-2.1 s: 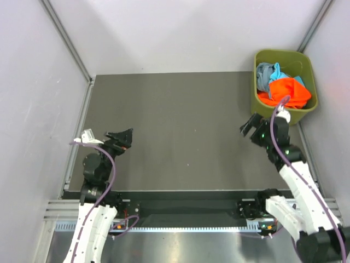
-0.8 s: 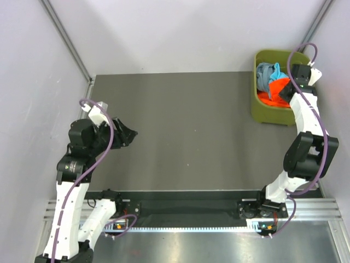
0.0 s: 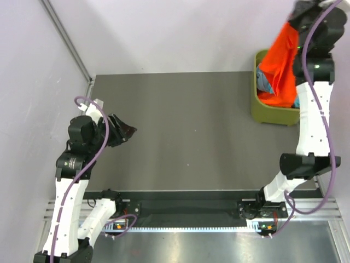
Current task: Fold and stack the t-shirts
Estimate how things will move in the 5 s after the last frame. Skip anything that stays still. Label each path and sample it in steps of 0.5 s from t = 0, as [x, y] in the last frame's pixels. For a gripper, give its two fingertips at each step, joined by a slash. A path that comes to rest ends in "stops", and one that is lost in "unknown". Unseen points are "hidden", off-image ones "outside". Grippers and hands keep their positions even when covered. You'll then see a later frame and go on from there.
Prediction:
orange t-shirt: [282, 71] [239, 99] [230, 121] [230, 121] [227, 119] [206, 110] [182, 138] [182, 138] [179, 136] [179, 128] [190, 153]
robot's left gripper: [129, 132]/[136, 128] [129, 126]/[139, 119] [172, 140]/[186, 136] [196, 132]/[208, 129] [190, 128]/[190, 128] [137, 129]/[137, 129] [126, 140]/[126, 140] [132, 140]/[132, 140] [130, 133]/[130, 133] [105, 125]/[105, 125] [121, 126]/[134, 123]
robot's right gripper: [298, 2]/[298, 2] [217, 88]/[226, 88] [237, 124]/[253, 129] [242, 125]/[258, 131] [245, 126]/[260, 131] [237, 122]/[252, 126] [221, 133]/[235, 135] [223, 133]/[232, 133] [229, 124]/[229, 124] [257, 107]/[257, 107] [221, 111]/[230, 112]

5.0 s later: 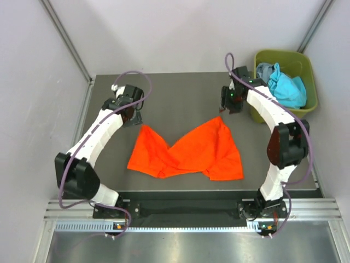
orange t-shirt: [190, 153] [190, 153] [190, 153] [190, 153] [190, 153] [190, 153] [190, 153] [186, 147] [184, 132] [194, 125] [190, 151]
robot's left gripper: [120, 126]/[134, 123] [124, 155]/[131, 151] [127, 168]/[130, 164] [129, 168]/[133, 164] [130, 166]/[132, 165] [131, 162]/[131, 162] [132, 160]/[132, 160] [129, 148]/[129, 148] [107, 97]/[107, 97] [70, 101]/[70, 101] [101, 92]/[101, 92]
robot's right gripper: [221, 111]/[230, 112] [233, 144]/[241, 146] [232, 161]/[238, 162] [232, 164]/[237, 166] [233, 164]/[239, 167] [237, 174]/[243, 176] [240, 175]/[244, 177] [243, 151]/[243, 151] [266, 84]/[266, 84] outside [277, 72]/[277, 72]

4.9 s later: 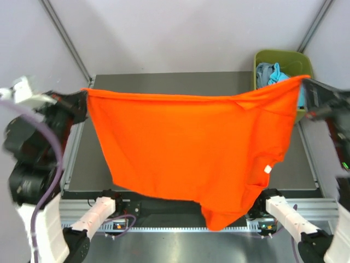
orange t-shirt: [194, 147] [182, 157] [179, 150] [179, 152] [180, 155] [180, 158] stops
robot's left gripper: [86, 90]/[86, 90] [118, 110]/[118, 110] [118, 111]/[118, 111] [118, 121]/[118, 121] [119, 133]/[119, 133] [120, 138]/[120, 138] [121, 140]/[121, 140] [120, 140]/[120, 140] [120, 140]/[120, 140] [112, 138]/[121, 134] [116, 134]/[126, 130]
robot's right gripper: [306, 75]/[306, 75] [237, 91]/[237, 91] [227, 94]/[227, 94] [230, 103]/[230, 103] [232, 125]/[232, 125] [232, 129]/[232, 129] [232, 140]/[232, 140] [231, 150]/[231, 150] [229, 153]/[231, 155] [225, 126]/[235, 127] [223, 125]/[231, 126]

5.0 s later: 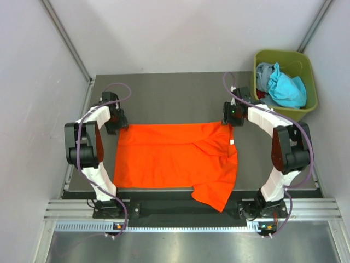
orange t-shirt: [180, 159] [180, 159] [178, 157] [176, 147] [173, 143] stops
robot's left gripper: [116, 134]/[126, 130] [120, 130]/[128, 127] [124, 126]/[124, 126] [119, 120]/[119, 120] [111, 120]/[119, 116] [112, 130]/[118, 126] [116, 136]/[123, 131] [117, 134]/[122, 130] [115, 132]/[119, 129] [117, 129]/[117, 129] [118, 129]/[118, 129]
robot's right gripper: [223, 125]/[231, 125] [225, 127]/[231, 127] [227, 123]/[228, 123] [226, 108]/[226, 108] [224, 111]/[231, 113] [221, 133]/[226, 134] [213, 135]/[218, 137] [212, 135]/[216, 137] [212, 137]/[216, 139] [212, 137]/[216, 139] [214, 136]/[214, 136]

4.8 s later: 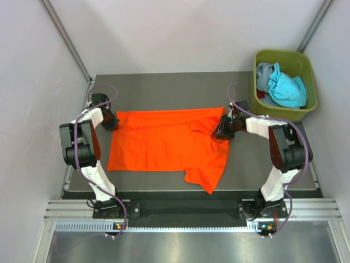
orange t-shirt: [173, 142] [173, 141] [173, 138] [173, 133] [173, 140] [173, 142] stops
robot's left gripper: [118, 129]/[118, 129] [117, 123]/[117, 123] [116, 99]/[116, 99] [116, 93]/[116, 93] [116, 108]/[116, 108] [116, 120]/[116, 120] [118, 125]/[118, 125] [118, 126]/[118, 126] [116, 127]/[116, 127] [110, 121]/[117, 116] [115, 119]/[123, 114]
robot's right gripper: [212, 136]/[216, 138] [213, 121]/[213, 121] [217, 87]/[217, 87] [216, 86]/[216, 86] [217, 107]/[217, 107] [217, 124]/[217, 124] [218, 129]/[218, 129] [218, 134]/[218, 134] [218, 139]/[219, 139] [220, 111]/[228, 112] [220, 118]/[230, 119]

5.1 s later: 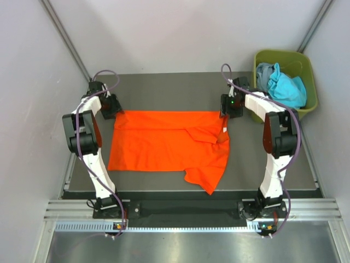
orange t-shirt: [173, 143] [173, 142] [173, 139] [176, 132] [177, 128] [177, 128] [177, 128] [177, 128] [177, 128] [177, 129] [178, 133]
robot's left gripper: [115, 117]/[123, 113] [121, 114]/[123, 113] [122, 110]/[122, 110] [107, 114]/[115, 108] [116, 156]/[122, 148] [119, 160]/[123, 153] [118, 162]/[121, 157] [120, 158]/[121, 156] [121, 156]/[121, 156] [121, 156]/[121, 156] [119, 163]/[119, 163]
robot's right gripper: [221, 117]/[230, 118] [221, 116]/[227, 116] [223, 111]/[223, 111] [220, 92]/[228, 93] [214, 124]/[224, 126] [217, 155]/[225, 158] [222, 163]/[228, 168] [220, 164]/[223, 169] [219, 164]/[221, 168] [220, 167]/[220, 167] [227, 170]/[227, 170]

